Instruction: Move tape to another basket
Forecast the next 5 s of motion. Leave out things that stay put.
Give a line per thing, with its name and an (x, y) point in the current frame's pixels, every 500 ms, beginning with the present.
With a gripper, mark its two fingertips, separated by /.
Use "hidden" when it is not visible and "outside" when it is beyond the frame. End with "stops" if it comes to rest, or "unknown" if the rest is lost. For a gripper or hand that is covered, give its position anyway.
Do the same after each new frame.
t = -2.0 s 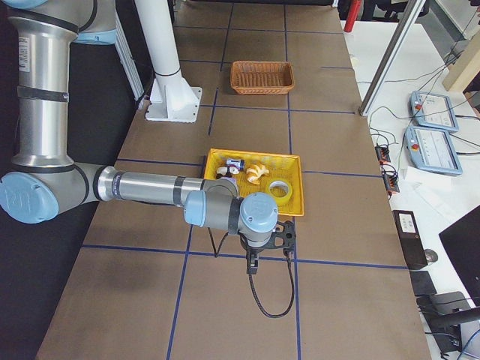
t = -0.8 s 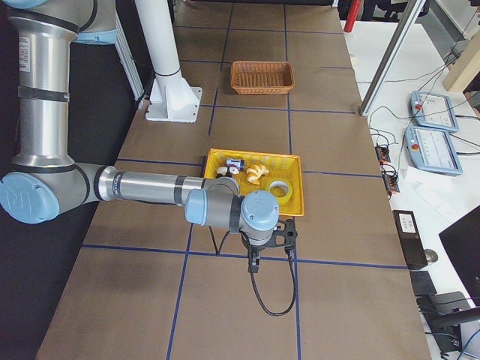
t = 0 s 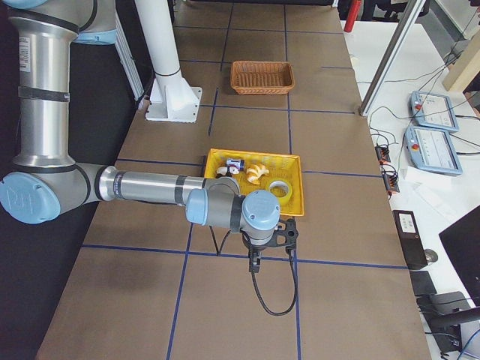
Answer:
robot's right gripper: (255, 236)/(254, 264) (259, 233)/(258, 261) (270, 224)/(271, 252) (278, 205)/(282, 231) (283, 181)/(285, 204) (280, 181)/(281, 202) (280, 183)/(281, 202) (277, 184)/(279, 203) (275, 189)/(277, 207) (275, 190)/(277, 208) (276, 196)/(277, 207)

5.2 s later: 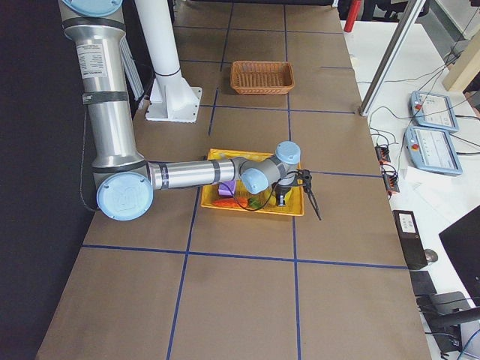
yellow tape roll: (280, 192) (288, 180) (290, 157) (286, 126) (279, 105) (273, 84) (265, 66) (256, 56) (246, 47) (237, 40) (235, 40)
robot's left gripper: outside outside outside outside/(277, 0) (276, 12)/(278, 15) (273, 26)/(278, 25) (272, 32)/(279, 26) (264, 32)/(272, 21) (258, 30)/(266, 14) (249, 34)/(258, 17) (245, 36)/(255, 19)
robot's right gripper: (278, 200)/(278, 204) (287, 192)/(287, 196) (292, 163)/(291, 167) (285, 128)/(284, 132) (276, 106)/(275, 110) (270, 91)/(269, 95) (263, 77)/(262, 81) (253, 66)/(252, 70) (243, 57)/(242, 61) (233, 49)/(232, 53) (227, 47)/(226, 50)

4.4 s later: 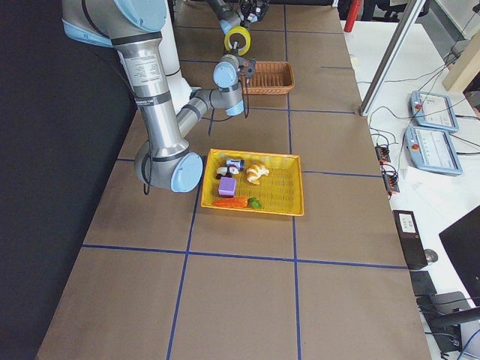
yellow tape roll: (238, 40) (235, 40) (233, 39) (231, 38) (229, 38) (228, 37) (228, 37) (229, 37) (234, 36) (239, 35) (244, 44)
robot's left gripper: (250, 33)/(260, 16) (246, 36)/(256, 19) (243, 37)/(253, 20) (237, 36)/(248, 20) (234, 37)/(244, 21) (232, 38)/(242, 22) (233, 37)/(240, 24) (236, 30)/(236, 30) (236, 29)/(237, 29) (246, 29)/(246, 29) (250, 44)/(250, 44)
robot's right gripper: (235, 50)/(234, 54) (228, 47)/(227, 51) (228, 46)/(227, 50) (229, 47)/(228, 51) (228, 47)/(226, 51) (226, 45)/(225, 49) (226, 45)/(224, 49) (228, 41)/(224, 53) (229, 38)/(224, 56) (233, 41)/(229, 60) (248, 59)/(246, 79)

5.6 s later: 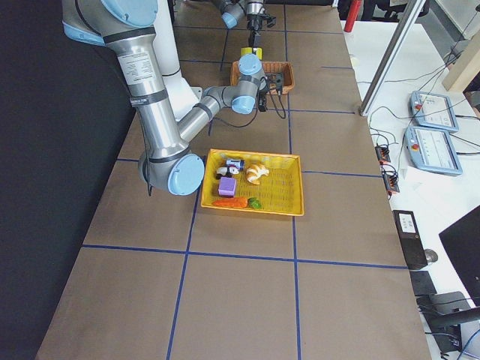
yellow tape roll: (251, 56) (255, 60) (257, 66) (259, 72) (262, 76) stops
robot's left gripper: (256, 57)/(256, 57) (259, 64)/(260, 64) (259, 75)/(259, 75) (261, 80)/(261, 80) (262, 78)/(262, 79) (267, 65)/(265, 73) (273, 38)/(270, 45) (277, 11)/(276, 18) (273, 3)/(272, 9) outside/(269, 5) outside/(268, 4)
robot's right gripper: (266, 93)/(266, 110) (273, 113)/(275, 128) (280, 121)/(285, 135) (284, 124)/(290, 139) (284, 125)/(290, 140) (287, 130)/(293, 146) (284, 151)/(292, 169) (269, 190)/(275, 213) (262, 214)/(264, 241) (260, 224)/(261, 251) (259, 230)/(260, 257)

